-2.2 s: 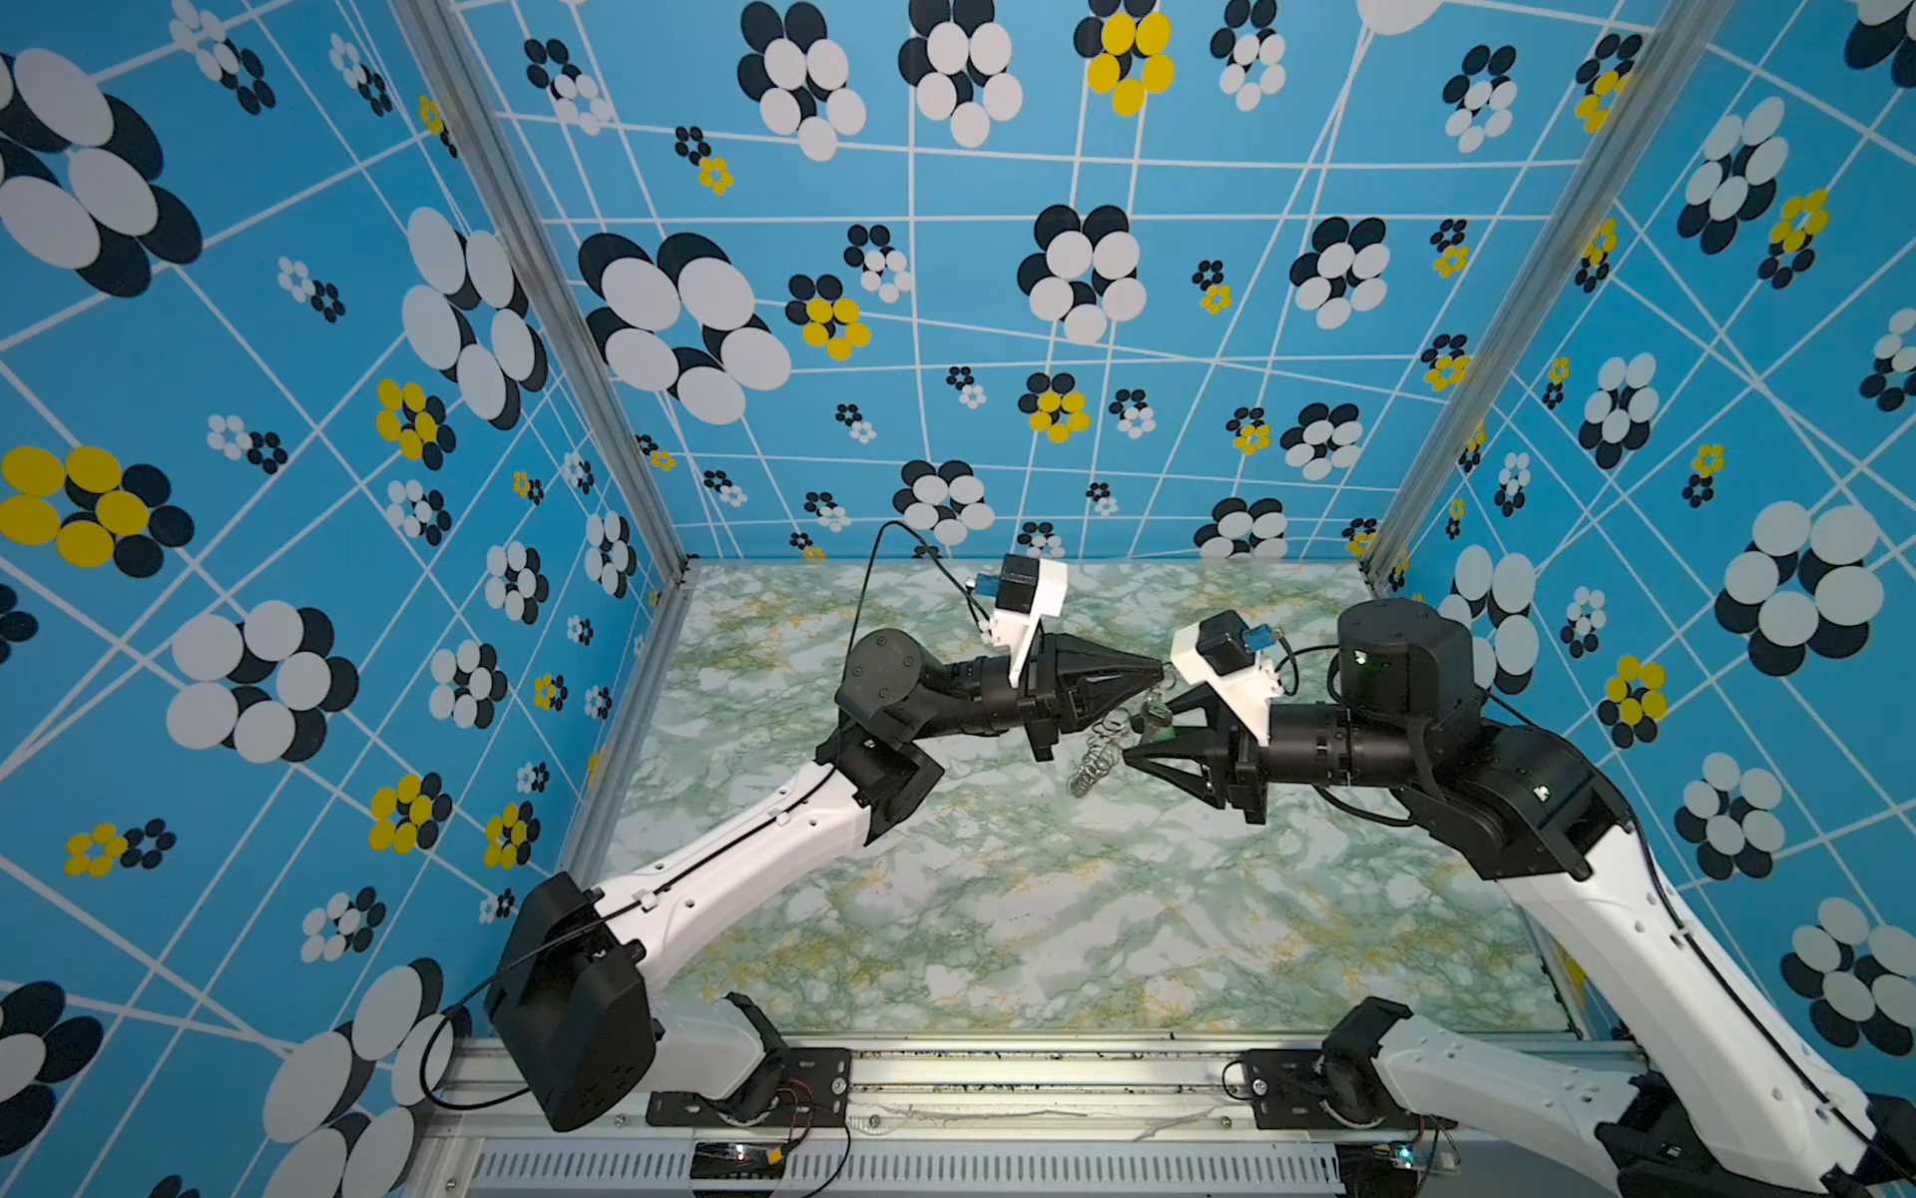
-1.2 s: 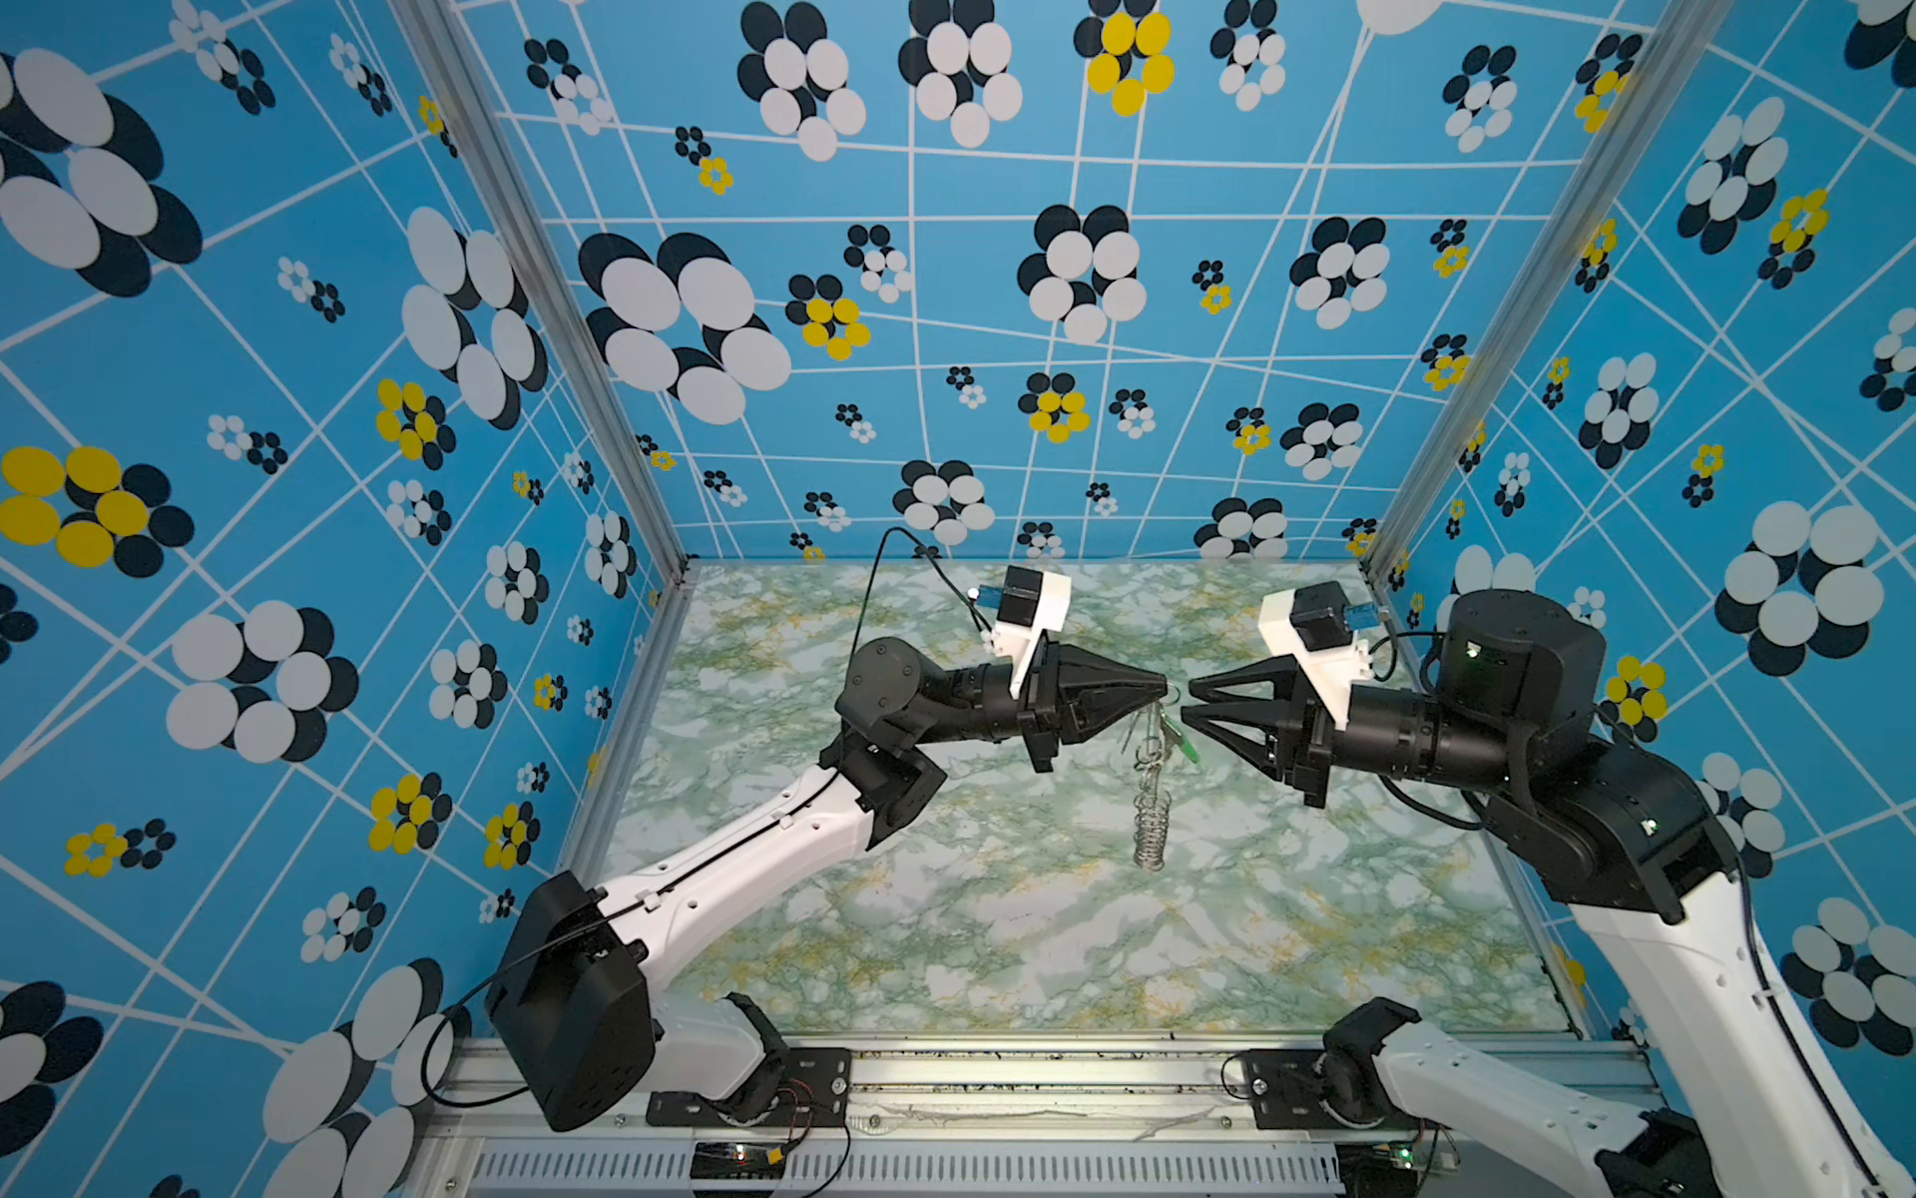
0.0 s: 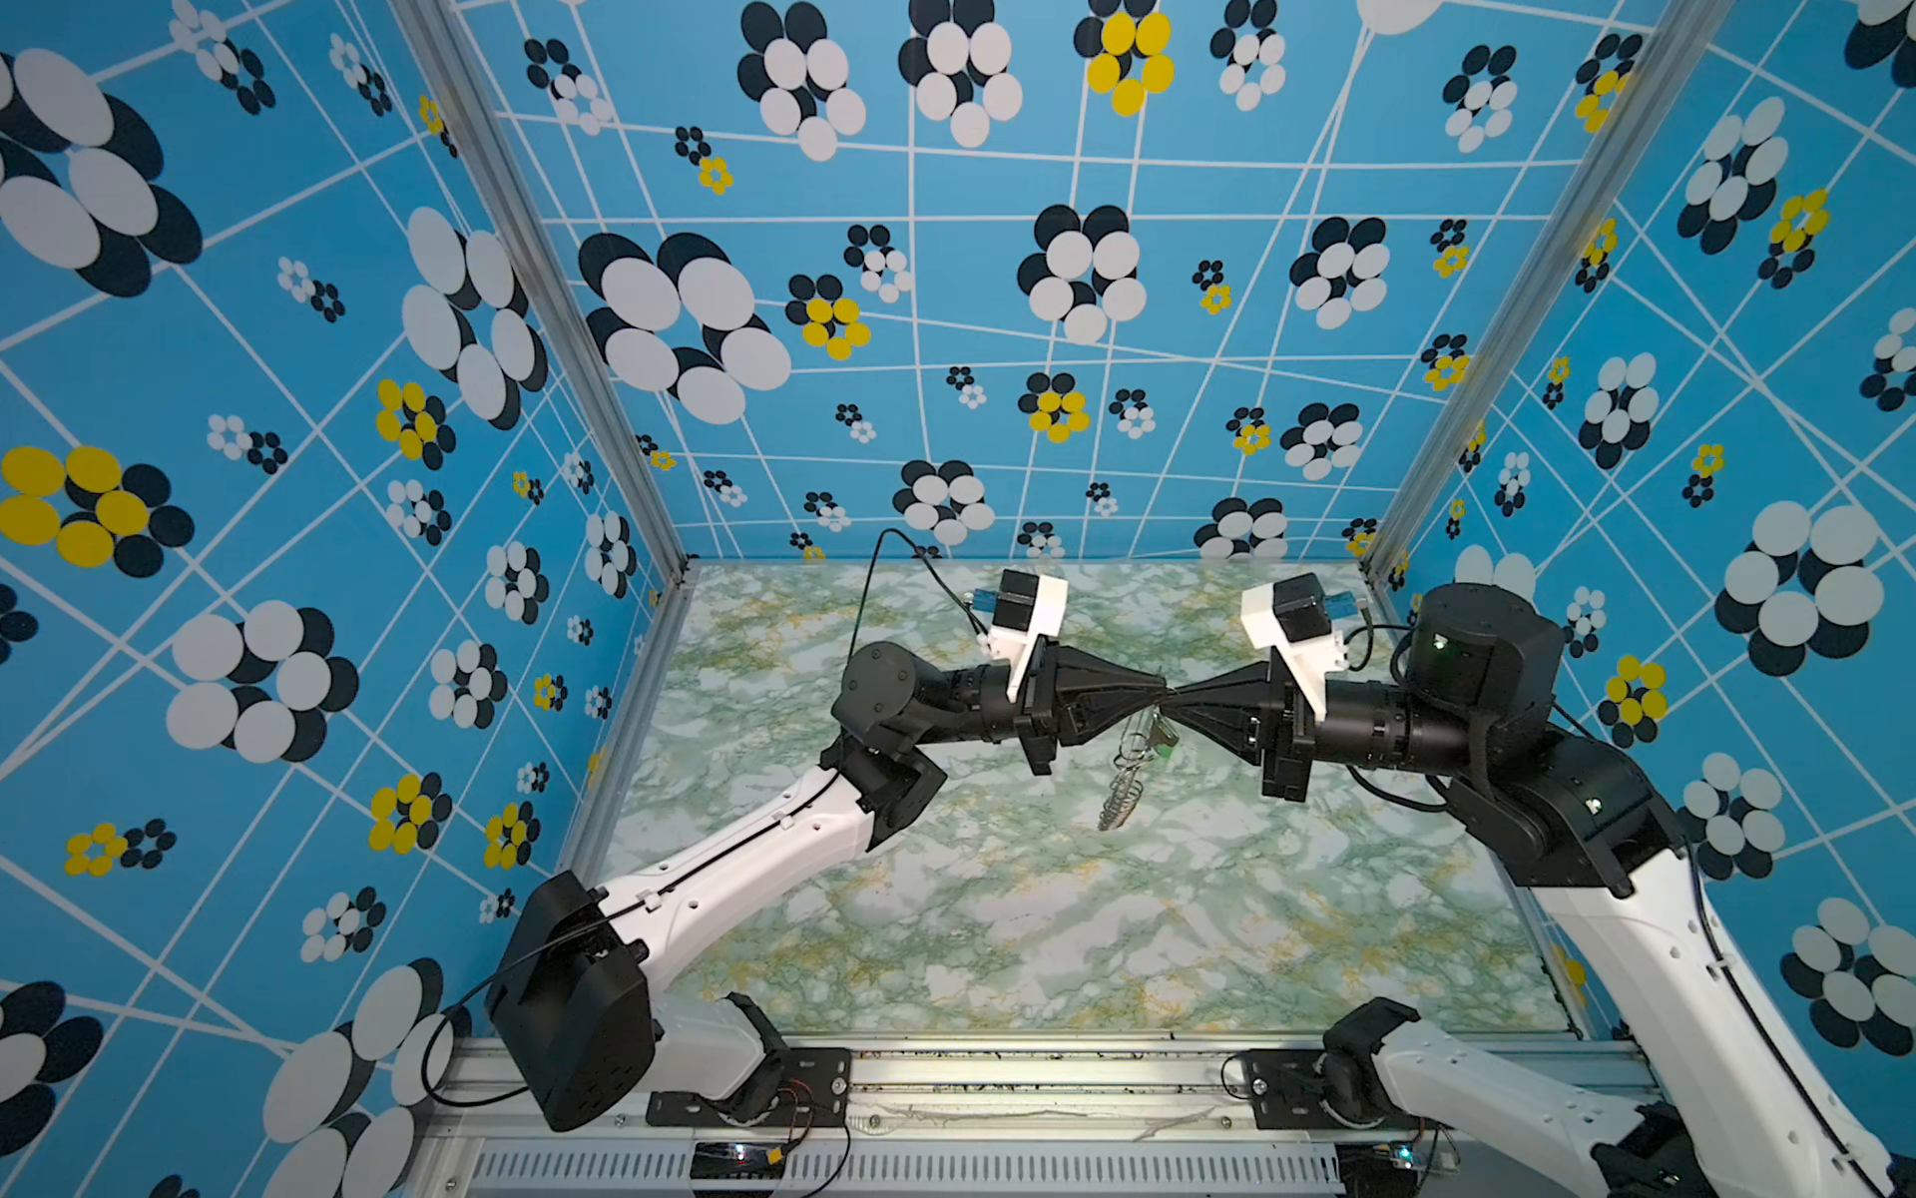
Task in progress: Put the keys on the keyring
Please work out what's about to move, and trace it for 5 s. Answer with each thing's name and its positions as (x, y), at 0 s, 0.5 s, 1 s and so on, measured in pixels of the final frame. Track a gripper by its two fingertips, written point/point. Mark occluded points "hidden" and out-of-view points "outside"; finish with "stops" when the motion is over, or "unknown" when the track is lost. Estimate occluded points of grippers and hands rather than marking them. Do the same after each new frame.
large metal keyring with small rings: (1132, 764) (1132, 781) (1132, 799) (1126, 811) (1126, 809) (1129, 803) (1129, 777) (1127, 770) (1114, 747) (1119, 712) (1132, 740)
key with green tag: (1161, 740) (1159, 756) (1156, 772) (1150, 782) (1150, 782) (1152, 775) (1150, 746) (1152, 734) (1147, 725) stops
robot's left gripper: (1164, 689)/(1164, 690) (1159, 683)/(1161, 713) (1149, 711)/(1153, 735) (1144, 719)/(1148, 739) (1152, 737)/(1152, 738) (1154, 732)/(1155, 733) (1149, 703)/(1149, 704) (1153, 693)/(1153, 693) (1155, 684)/(1155, 684) (1166, 669)/(1166, 670) (1161, 669)/(1161, 670)
robot's right gripper: (1161, 703)/(1161, 703) (1162, 720)/(1162, 720) (1155, 746)/(1155, 746) (1144, 756)/(1144, 756) (1145, 755)/(1145, 755) (1146, 763)/(1149, 744) (1159, 765)/(1166, 731) (1154, 736)/(1158, 719) (1137, 735)/(1137, 734) (1131, 719)/(1131, 718) (1147, 724)/(1147, 723)

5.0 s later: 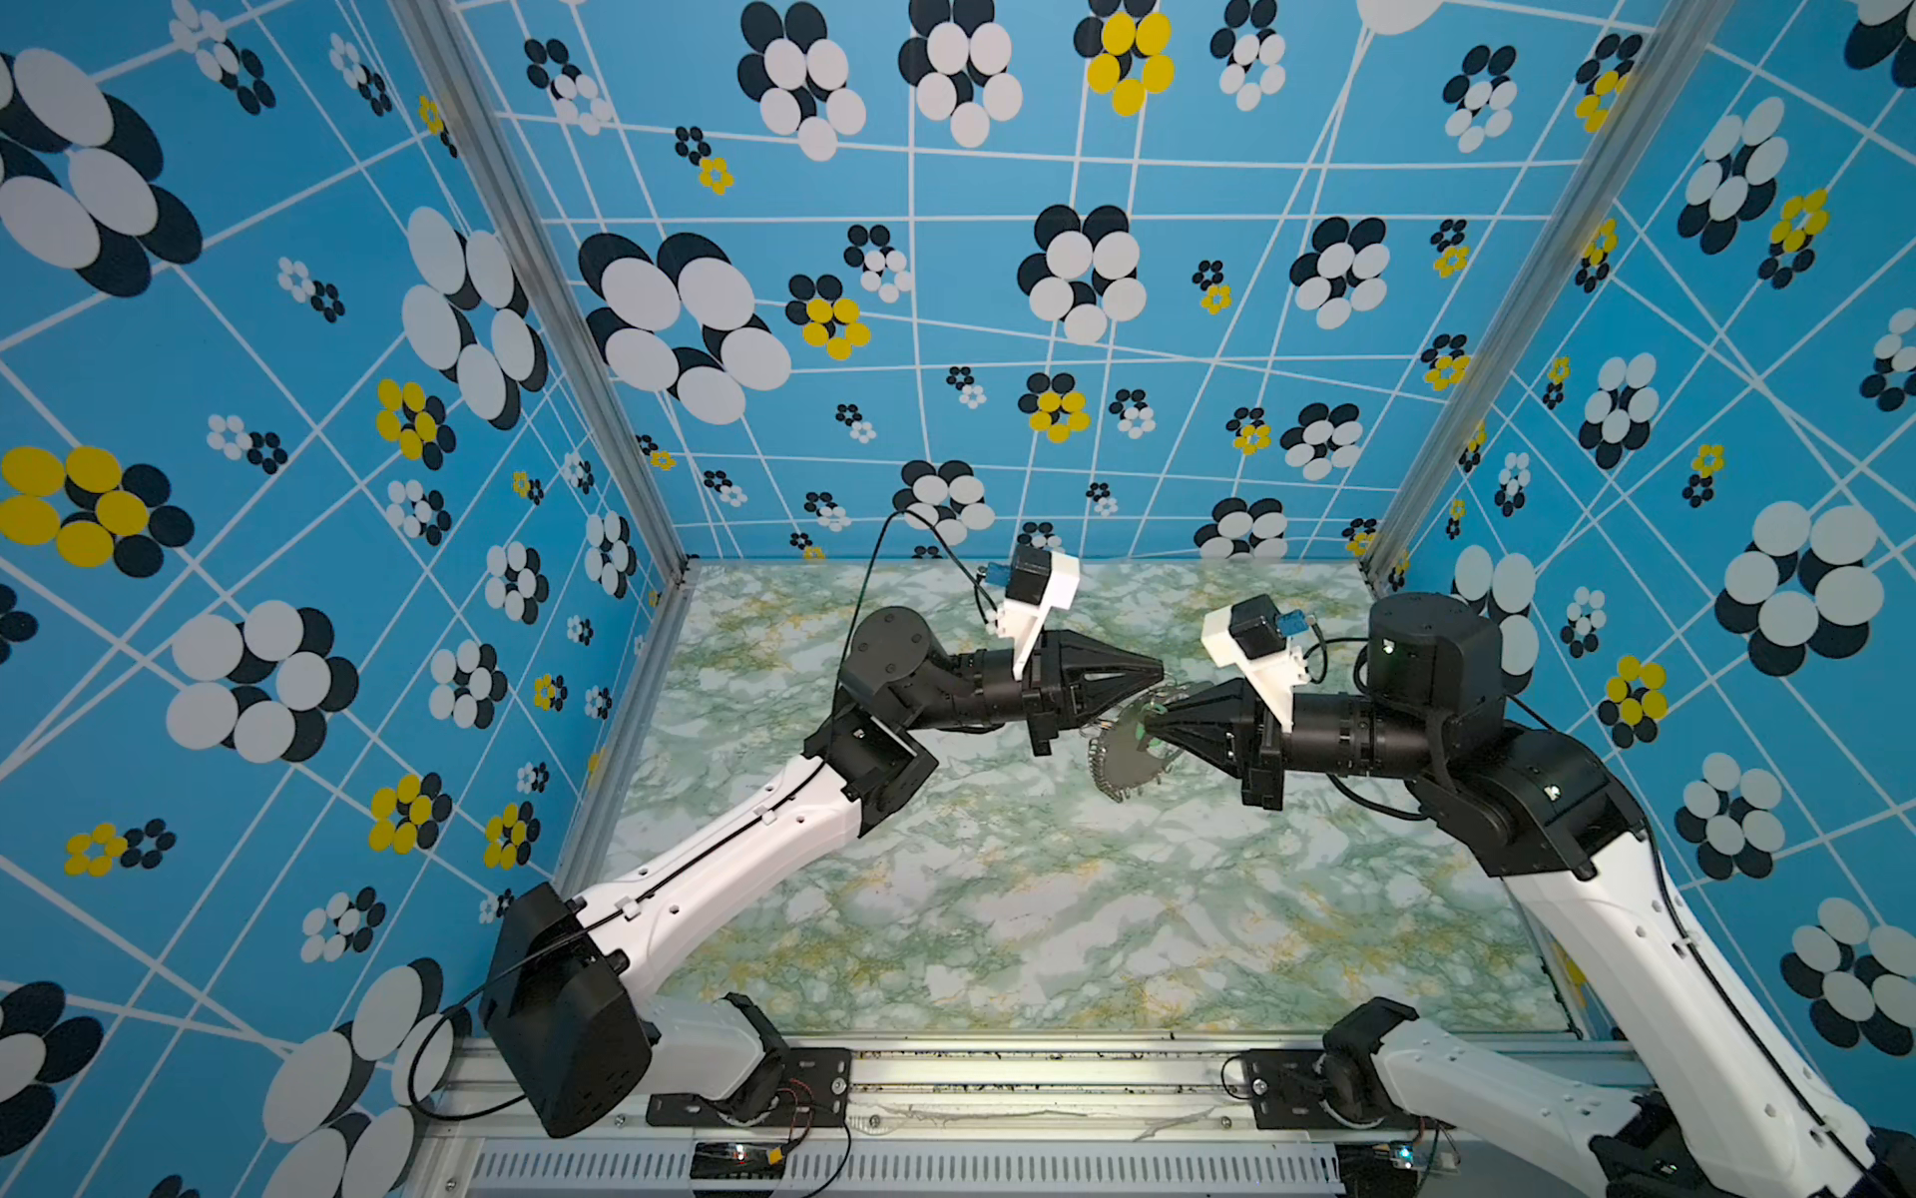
large metal keyring with small rings: (1132, 740) (1159, 758) (1146, 758) (1157, 765) (1147, 776) (1156, 755) (1123, 785) (1061, 780) (1049, 788) (1072, 803) (1084, 812)
key with green tag: (1153, 716) (1183, 719) (1180, 709) (1181, 712) (1177, 725) (1177, 725) (1159, 728) (1084, 730) (1083, 745) (1133, 769) (1168, 800)
robot's left gripper: (1161, 669)/(1161, 670) (1159, 673)/(1159, 673) (1160, 676)/(1160, 677) (1162, 683)/(1162, 684) (1156, 711)/(1156, 711) (1116, 681)/(1139, 748) (1048, 690)/(1098, 757) (980, 690)/(1043, 747) (962, 696)/(1028, 750) stops
robot's right gripper: (1147, 724)/(1147, 723) (1169, 720)/(1169, 719) (1172, 707)/(1173, 705) (1176, 702)/(1177, 701) (1175, 717)/(1175, 716) (1174, 718)/(1174, 716) (1153, 724)/(1154, 723) (1071, 730)/(1071, 729) (1071, 737)/(1072, 736) (1125, 751)/(1125, 751) (1165, 798)/(1167, 798)

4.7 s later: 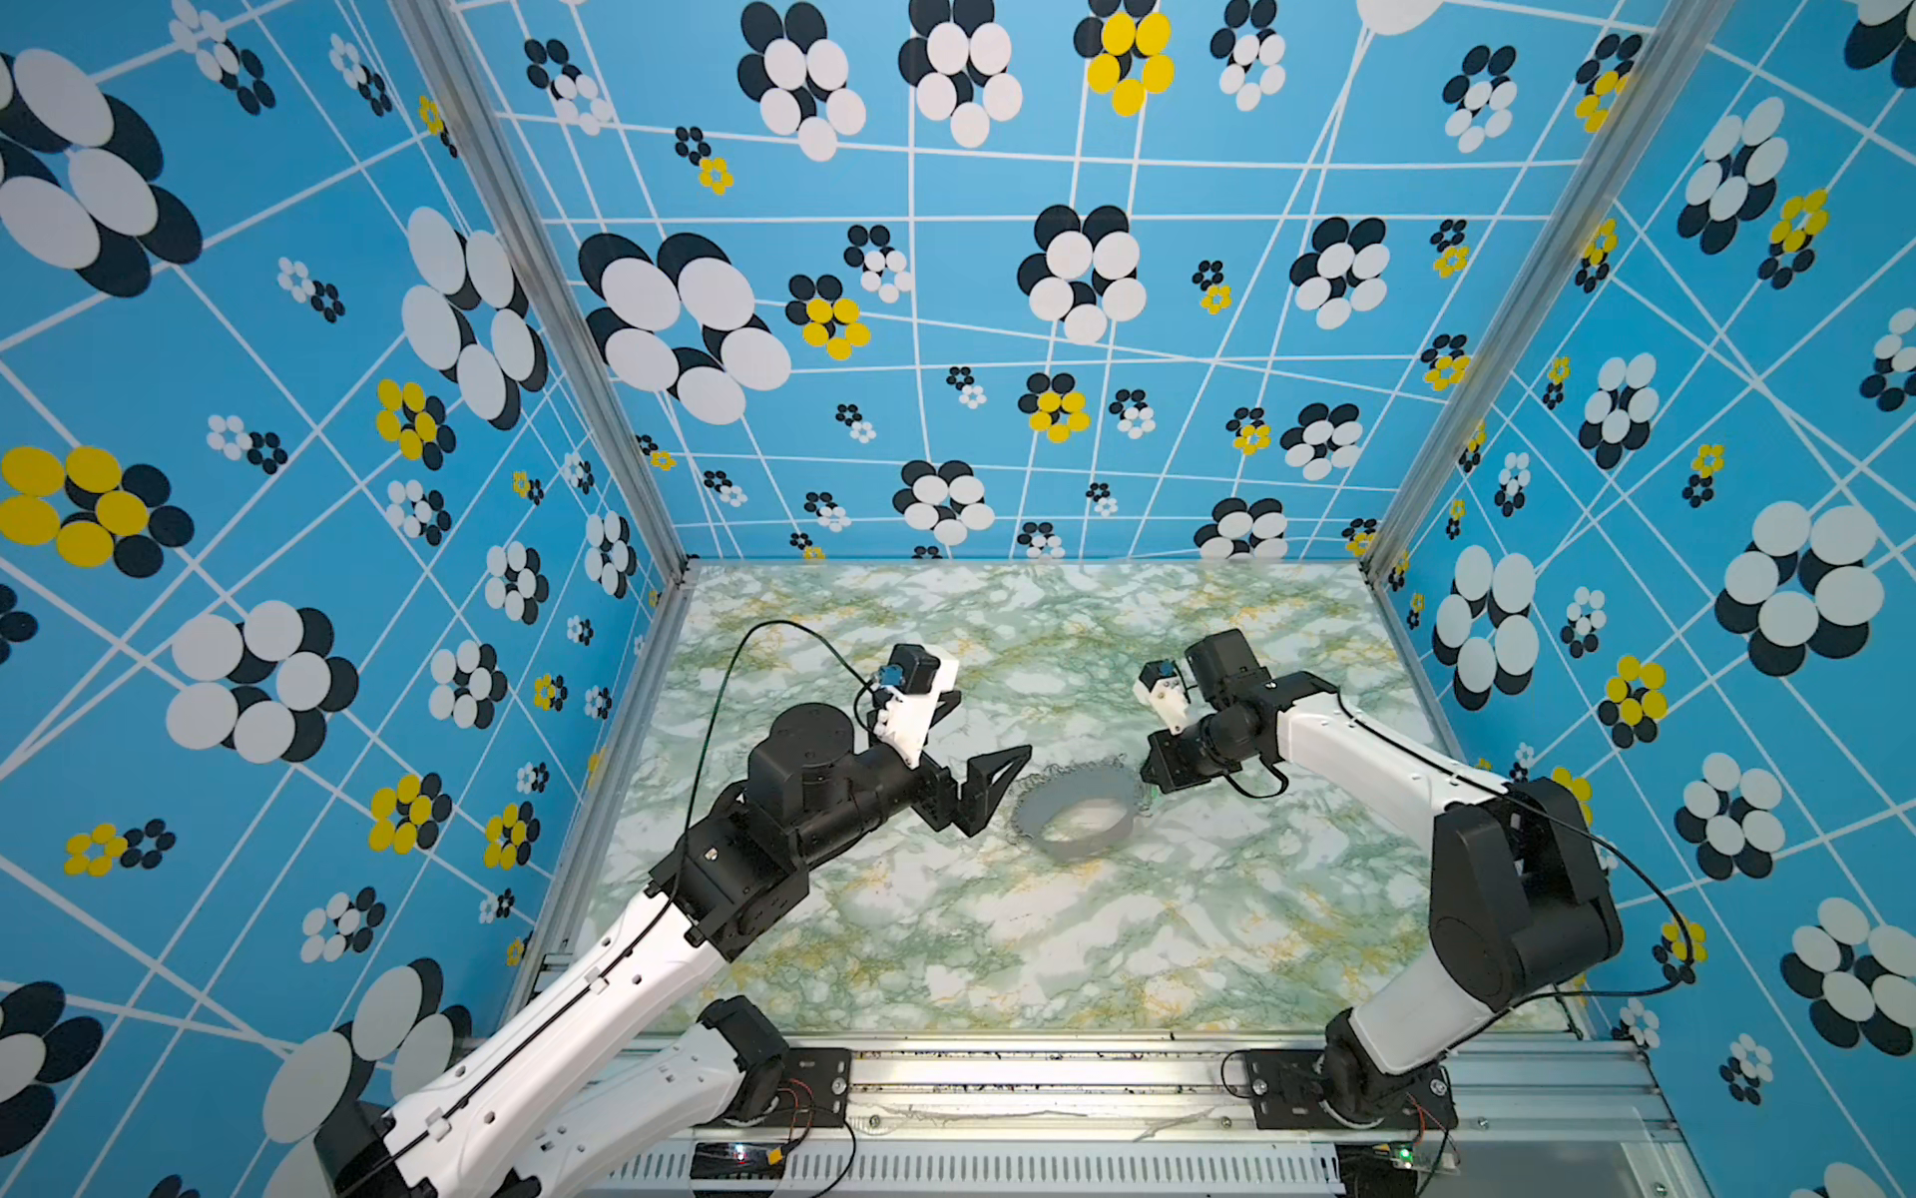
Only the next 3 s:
robot's left gripper: (963, 698)/(1028, 750) (961, 701)/(1027, 752) (920, 697)/(992, 735) (841, 704)/(917, 728) (786, 717)/(860, 726) (768, 711)/(842, 717) (772, 721)/(843, 725)
robot's right gripper: (1144, 775)/(1145, 775) (1176, 802)/(1194, 799) (1196, 775)/(1245, 769) (1205, 730)/(1276, 728) (1250, 729)/(1322, 737) (1253, 721)/(1326, 727) (1245, 739)/(1316, 744)

